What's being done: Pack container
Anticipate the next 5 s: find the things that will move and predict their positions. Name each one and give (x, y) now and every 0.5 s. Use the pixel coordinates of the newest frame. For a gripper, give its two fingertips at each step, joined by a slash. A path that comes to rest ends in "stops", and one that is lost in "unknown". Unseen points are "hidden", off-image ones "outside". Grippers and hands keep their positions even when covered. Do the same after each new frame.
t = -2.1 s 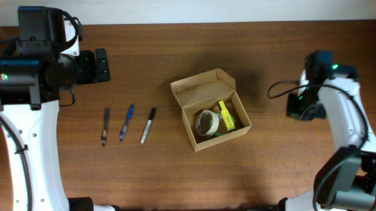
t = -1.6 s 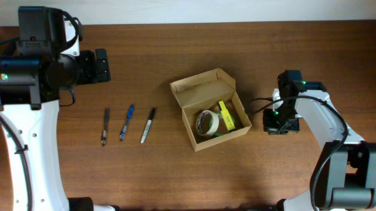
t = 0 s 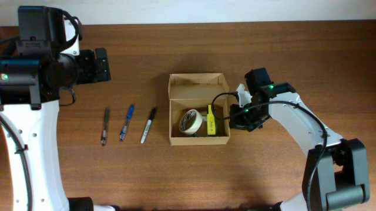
black pen: (105, 127) (105, 127) (105, 127) (105, 127) (105, 127) (105, 127) (105, 127) (103, 127) (101, 127) (132, 123) (167, 119)
robot's left gripper: (65, 69)/(105, 64) (62, 68)/(103, 63) (56, 67)/(97, 62) (65, 91)/(98, 84) (61, 112)/(93, 108) (84, 117)/(109, 115) (95, 127)/(116, 126) (101, 125)/(104, 125) (102, 125)/(102, 125) (124, 89)/(124, 89) (194, 88)/(194, 89)
robot's right gripper: (230, 126)/(230, 126) (246, 116)/(249, 116) (301, 87)/(347, 90) (349, 110)/outside (345, 111)/outside (331, 109)/outside (331, 109)/outside (331, 109)/outside (331, 110)/outside (332, 112)/outside (332, 114)/outside

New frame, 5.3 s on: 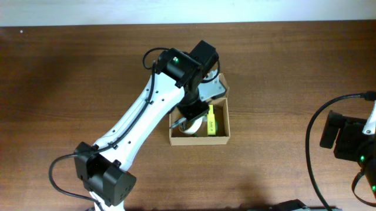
black pen: (191, 116) (196, 106) (196, 111) (196, 114) hidden hidden (203, 113) stops
blue pen: hidden hidden (127, 123) (127, 123) (127, 123) hidden hidden hidden hidden (126, 122) (125, 115)
robot's left gripper: (193, 115)/(193, 115) (196, 105)/(196, 105) (199, 113)/(199, 113) (199, 113)/(200, 117) (198, 114)/(200, 122) (201, 89)/(206, 108) (133, 73)/(135, 74) (129, 104)/(137, 106) (125, 122)/(137, 124) (119, 125)/(129, 127) (124, 123)/(124, 123)
robot's right gripper: (330, 114)/outside (329, 114)/outside (329, 114)/outside (325, 115)/outside (322, 115)/(374, 120) (319, 116)/(370, 120) (318, 116)/(368, 120) (312, 118)/(362, 119) (309, 120)/(359, 118) stops

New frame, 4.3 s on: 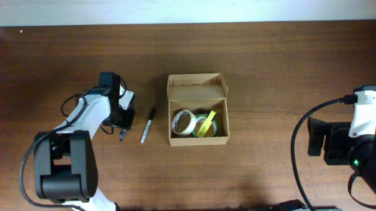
green tape roll: (204, 126) (204, 126) (204, 126) (204, 126) (204, 126) (204, 126) (203, 126) (203, 126) (207, 126) (210, 125) (211, 122)
yellow highlighter: (206, 124) (206, 124) (206, 124) (206, 124) (206, 124) (206, 124) (205, 125) (206, 124) (209, 123) (211, 123) (211, 118)
blue pen: (127, 123) (124, 121) (130, 87) hidden (203, 120) hidden hidden hidden hidden hidden hidden
robot's left gripper: (118, 122)/(130, 124) (124, 123)/(124, 123) (129, 114)/(129, 114) (173, 69)/(173, 69) (202, 111)/(202, 112) (200, 130)/(200, 130) (199, 122)/(201, 131) (196, 77)/(197, 78) (161, 104)/(164, 105) (154, 125)/(161, 127) (139, 114)/(148, 115)
robot's right gripper: (309, 120)/(359, 118) (309, 120)/(359, 118) (309, 120)/(359, 118) (309, 120)/(359, 118) (309, 120)/(359, 118) (309, 120)/(359, 118) (307, 117)/(355, 115) (305, 115)/(353, 113) stops

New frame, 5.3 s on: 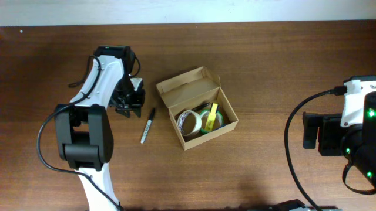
open cardboard box: (197, 108) (197, 108) (197, 108) (205, 107) (213, 106) (213, 106) (213, 106) (213, 106) (218, 107) stops
white tape roll: (189, 123) (189, 123) (189, 123) (193, 120) (197, 117) (197, 117) (197, 117) (197, 117) (203, 118) stops
green tape roll: (211, 122) (211, 122) (211, 122) (214, 122) (218, 122) (218, 122) (218, 122) (218, 122) (223, 123) stops
yellow highlighter: (211, 118) (211, 118) (211, 118) (216, 119) (220, 121) (220, 121) (220, 121) (220, 121) (225, 121) stops
black pen: (196, 110) (196, 110) (196, 110) (204, 109) (211, 108) (211, 108) (211, 108) (211, 108) (217, 108) stops
grey marker with black cap: (149, 125) (149, 125) (149, 125) (149, 125) (149, 125) (159, 131) (175, 141) stops
robot's left gripper: (131, 117)/(140, 117) (143, 115)/(152, 115) (144, 111)/(153, 111) (160, 103)/(170, 102) (166, 107)/(176, 106) (140, 126)/(148, 127) (140, 126)/(151, 128) (157, 115)/(167, 115) (179, 117)/(186, 115) (151, 115)/(159, 115) (123, 90)/(123, 90)
robot's right gripper: (304, 116)/(353, 113) (304, 116)/(353, 112) (304, 116)/(352, 112) (304, 116)/(352, 112) (304, 116)/(352, 112) (304, 116)/(352, 112) (304, 116)/(352, 112) (304, 116)/(352, 112) (304, 116)/(352, 112) (304, 116)/(352, 112) (284, 125)/(325, 120)

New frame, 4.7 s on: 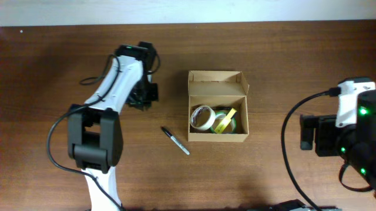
open cardboard box: (218, 107) (218, 107) (218, 107) (218, 107) (218, 107) (217, 103) (214, 99) (213, 96) (213, 92) (212, 92) (207, 97)
white tape roll: (203, 118) (203, 118) (203, 118) (203, 118) (203, 118) (203, 115) (204, 113) (203, 109) (202, 105) (199, 105) (194, 112)
green tape roll: (223, 123) (223, 123) (223, 123) (223, 123) hidden hidden (224, 112) hidden hidden hidden (214, 115)
yellow highlighter: (225, 121) (225, 121) (225, 121) (225, 121) (225, 121) hidden (227, 110) hidden hidden hidden (216, 115)
black pen: (217, 108) (217, 108) (217, 108) (217, 108) hidden hidden (213, 100) hidden hidden hidden (206, 103)
robot's left gripper: (144, 110)/(145, 109) (109, 62)/(110, 62) (73, 37)/(73, 37) (68, 38)/(68, 38) (68, 39)/(68, 39) (69, 39)/(69, 39) (71, 39)/(71, 39) (73, 39)/(73, 39) stops
robot's right gripper: (301, 118)/(348, 115) (274, 131)/(312, 125) (270, 154)/(273, 153) (248, 160)/(248, 160) (217, 156)/(217, 156) (212, 152)/(212, 152) (230, 136)/(230, 136) (217, 137)/(217, 137) (205, 126)/(205, 126) (201, 142)/(211, 138) (194, 167)/(205, 158)

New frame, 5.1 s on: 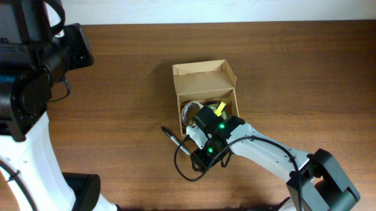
open cardboard box: (206, 98) (203, 102) (196, 91) (195, 91) (195, 91) (195, 91) (195, 92) (200, 90) (206, 88) (212, 86) (213, 86)
white tape roll: (193, 113) (192, 115) (190, 105) (189, 105) (189, 105) (189, 105) (189, 105) (191, 102) (194, 98) (197, 96) (198, 96)
green tape roll: (214, 115) hidden hidden (209, 101) (209, 101) (209, 101) (209, 101) (211, 101) (214, 101) stops
yellow highlighter: (216, 115) hidden hidden (209, 98) (209, 98) (209, 98) (209, 98) (212, 98) (216, 98) (219, 98) (220, 98)
black pen: (206, 103) hidden hidden (196, 93) (196, 93) (196, 93) (196, 93) (200, 91) (206, 88) (211, 87) (211, 87)
robot's left gripper: (74, 39)/(74, 39) (76, 39)/(76, 39) (77, 39)/(77, 39) (95, 61)/(95, 61) (128, 94)/(128, 94) (152, 115)/(152, 115) (159, 99)/(159, 99) (165, 99)/(165, 99) (176, 88)/(176, 88) (183, 80)/(183, 80) (152, 111)/(159, 111)
robot's right gripper: (195, 169)/(206, 160) (199, 149)/(210, 142) (198, 122)/(211, 117) (205, 117)/(225, 111) (223, 73)/(254, 64) (243, 81)/(277, 74) stops

